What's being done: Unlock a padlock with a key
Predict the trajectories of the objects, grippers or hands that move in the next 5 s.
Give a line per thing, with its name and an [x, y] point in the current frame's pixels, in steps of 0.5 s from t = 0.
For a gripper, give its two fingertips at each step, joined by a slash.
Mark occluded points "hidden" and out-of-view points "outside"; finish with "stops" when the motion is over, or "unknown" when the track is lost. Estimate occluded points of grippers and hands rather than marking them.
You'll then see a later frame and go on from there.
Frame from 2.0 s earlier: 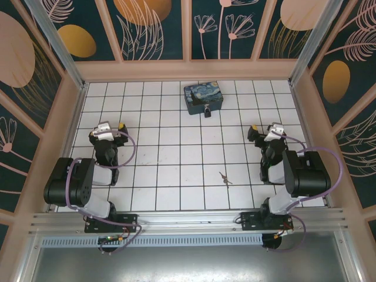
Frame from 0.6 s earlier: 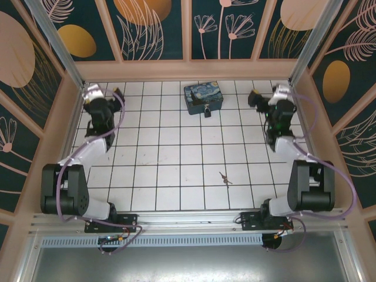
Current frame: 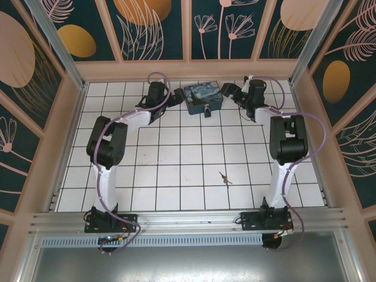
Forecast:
blue Starry Night tin box: [203, 98] [203, 98] [201, 99] [193, 117] [187, 136] stops
small black padlock: [207, 112] [207, 112] [204, 114] [196, 132] [190, 151] [189, 154] stops
robot's left gripper: [165, 96]/[181, 90] [184, 93]/[197, 88] [185, 96]/[197, 91] [175, 116]/[187, 111] [167, 136]/[181, 131] [171, 133]/[185, 129] [160, 129]/[176, 125] [178, 156]/[194, 156] [185, 164]/[201, 163] [191, 163]/[206, 162] [187, 160]/[204, 158]
robot's right gripper: [221, 87]/[233, 92] [213, 87]/[222, 93] [208, 92]/[217, 97] [198, 113]/[208, 116] [191, 131]/[202, 133] [194, 135]/[206, 137] [207, 139]/[219, 141] [220, 168]/[228, 171] [221, 175]/[227, 177] [220, 174]/[225, 175] [218, 175]/[224, 176]

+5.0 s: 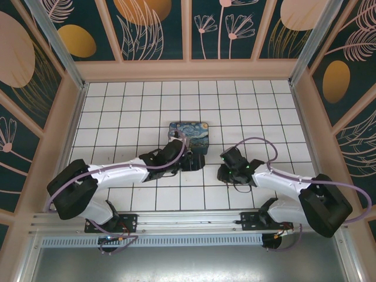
metal keys on a ring: [226, 179] [226, 179] [226, 179] hidden [197, 166] [195, 164] [194, 161] [193, 160] [193, 159] [193, 156] [193, 152]
robot's left gripper: [187, 160]/[204, 158] [183, 155]/[200, 153] [182, 154]/[198, 153] [187, 151]/[200, 150] [191, 148]/[196, 145] [191, 148]/[193, 147] [191, 150]/[193, 149] [191, 150]/[193, 149] [191, 150]/[193, 150] [192, 151]/[192, 151] [191, 144]/[191, 143]
robot's right gripper: [218, 175]/[224, 176] [219, 176]/[224, 176] [220, 175]/[221, 176] [208, 169]/[208, 169] [196, 164]/[196, 164] [193, 163]/[193, 163] [191, 160]/[191, 160] [191, 159]/[191, 159] [191, 157]/[191, 157] [191, 157]/[191, 157] [198, 149]/[200, 149]

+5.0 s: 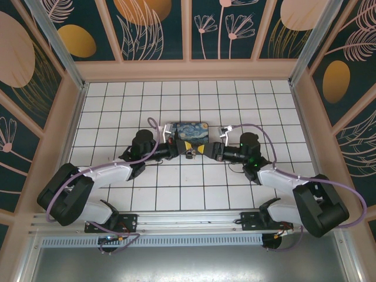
robot's right gripper: [198, 149]/[200, 149] [193, 146]/[194, 147] [190, 147]/[190, 148] [189, 147]/[189, 147] [189, 145]/[190, 146] [191, 144]/[191, 145] [192, 142]/[193, 143] [189, 145]/[190, 146] [189, 145]/[190, 146] [189, 145]/[189, 146] [195, 146]/[195, 146]

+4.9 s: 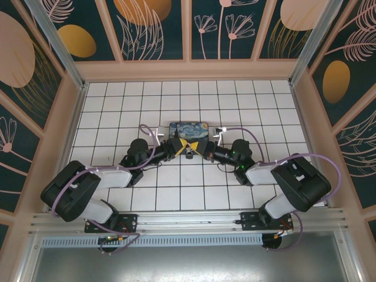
blue Starry Night tin box: [189, 138] [189, 138] [189, 138] [189, 136] [189, 135] [189, 135] [192, 134] [199, 131] [189, 145] stops
small black padlock: [189, 154] [189, 154] hidden hidden hidden hidden hidden hidden hidden [194, 144] [194, 144]
metal keys on a ring: [189, 147] [211, 144] [221, 145] [222, 145] [222, 145] [222, 146] [223, 148] [224, 151] [223, 145] [220, 147] [209, 154]
robot's left gripper: [185, 143]/[187, 140] [185, 152]/[195, 151] [187, 155]/[200, 154] [183, 155]/[196, 155] [182, 152]/[194, 151] [186, 150]/[194, 150] [193, 150]/[200, 150] [193, 141]/[199, 140] [185, 144]/[193, 143] [187, 138]/[200, 135] [175, 124]/[186, 123]
robot's right gripper: [191, 145]/[191, 145] [212, 141]/[212, 141] [223, 143]/[223, 143] [223, 144]/[223, 144] [223, 144]/[223, 144] [223, 144]/[223, 144] [224, 150]/[224, 150] [224, 149]/[224, 149] [224, 143]/[224, 143] [224, 142]/[224, 142] [205, 156]/[205, 156]

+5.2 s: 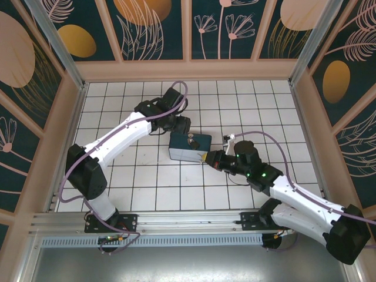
robot's left gripper: [174, 122]/[186, 124] [188, 127]/[202, 135] [185, 129]/[200, 138] [185, 131]/[198, 140] [180, 133]/[195, 136] [185, 137]/[197, 136] [187, 138]/[197, 137] stops

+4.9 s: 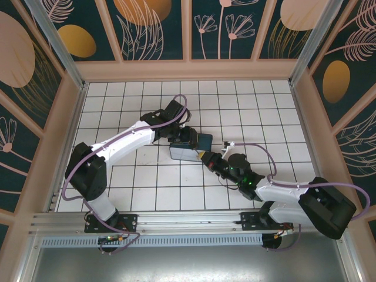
blue Starry Night tin box: [191, 147] [191, 147] [191, 147] [191, 147] [191, 147] [191, 147] [191, 147] [189, 147] [183, 145] [179, 145] [179, 145]
small black padlock: [194, 145] [194, 145] [193, 145] [193, 145] [193, 145] [195, 144] [194, 144] [193, 143] [188, 140] [183, 140] [183, 141]
robot's left gripper: [189, 138]/[196, 138] [189, 138]/[196, 138] [189, 139]/[196, 138] [189, 139]/[196, 138] [189, 139]/[195, 138] [189, 139]/[195, 138] [189, 139]/[195, 138] [188, 138]/[198, 137] [179, 135]/[192, 134] [173, 136]/[188, 134] [173, 138]/[188, 135]

